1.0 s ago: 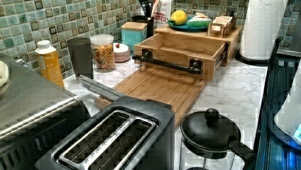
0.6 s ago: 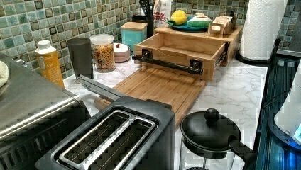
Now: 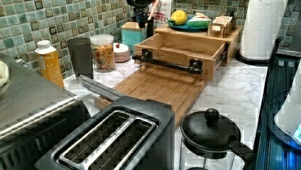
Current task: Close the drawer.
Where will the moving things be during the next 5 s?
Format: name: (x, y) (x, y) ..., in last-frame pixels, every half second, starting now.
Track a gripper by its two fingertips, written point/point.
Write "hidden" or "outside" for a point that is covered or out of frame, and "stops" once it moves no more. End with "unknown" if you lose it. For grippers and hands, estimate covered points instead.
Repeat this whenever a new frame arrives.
wooden drawer with black handle: (181, 54) (181, 54) (181, 54) (181, 54) (181, 54) (181, 54) (182, 53) (186, 50) (190, 47) (193, 44) (193, 44)
black robot gripper: (141, 28)/(143, 27) (142, 43)/(144, 42) (145, 54)/(147, 53) (147, 64)/(149, 63) (155, 72)/(157, 71) (155, 73)/(158, 72) (158, 68)/(160, 68) (164, 64)/(167, 63) (171, 59)/(173, 58) (177, 54)/(179, 54) (178, 53)/(180, 53)

